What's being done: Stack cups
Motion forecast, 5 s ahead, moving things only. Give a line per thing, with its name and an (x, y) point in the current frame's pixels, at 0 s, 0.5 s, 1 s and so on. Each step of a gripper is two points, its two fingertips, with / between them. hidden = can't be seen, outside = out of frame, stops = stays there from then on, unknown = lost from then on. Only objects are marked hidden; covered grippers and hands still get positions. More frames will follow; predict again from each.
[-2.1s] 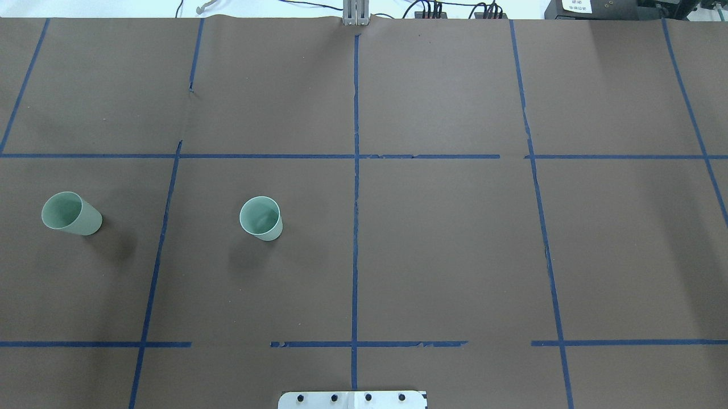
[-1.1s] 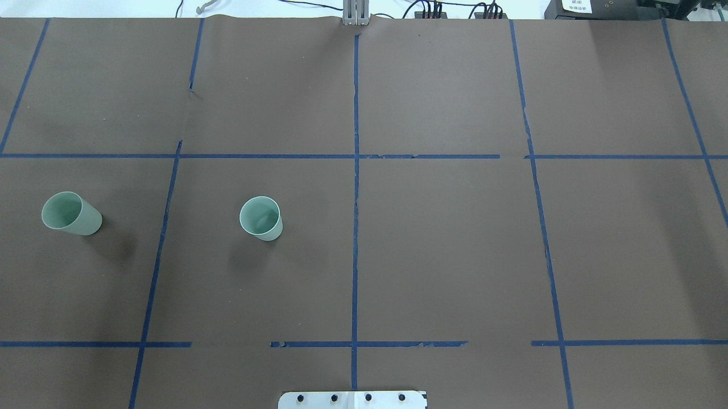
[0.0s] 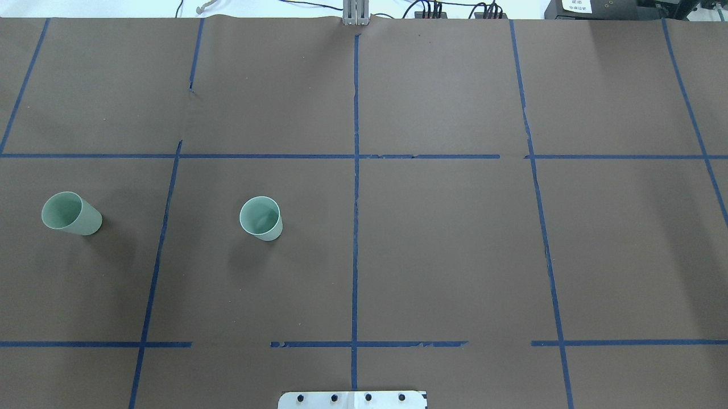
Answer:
light green cup: (72, 214) (72, 214) (72, 214) (72, 213) (77, 210) (107, 195) (179, 187) (229, 186) (243, 194) (250, 194) (254, 204)
black robot gripper: outside (40, 186)/(5, 188) (59, 202)/(23, 206) (54, 209)/(45, 215) (58, 207)/(50, 213) (85, 194)/(76, 199) (160, 188)/(152, 193) (211, 189)/(203, 193) (226, 198)/(218, 202) (233, 198)/(226, 203) (238, 197)/(222, 205)

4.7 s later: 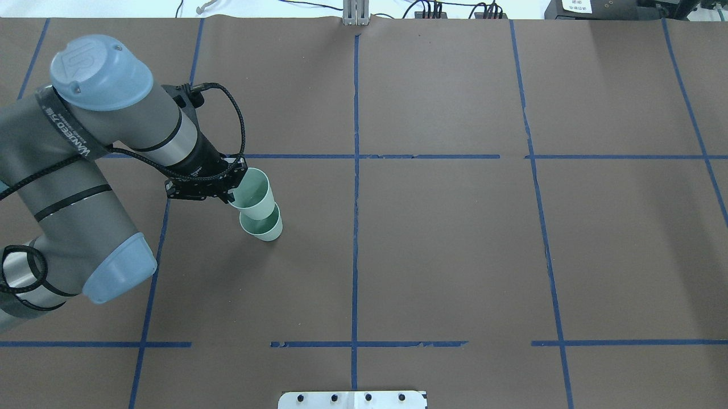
light green cup: (251, 193) (256, 210) (258, 216) stops
black robot gripper: (234, 197)/(227, 202) (240, 197)/(219, 206) (233, 190)/(196, 201) (218, 176)/(163, 189) (127, 165)/(72, 168) (64, 158)/(9, 155) outside outside outside outside outside

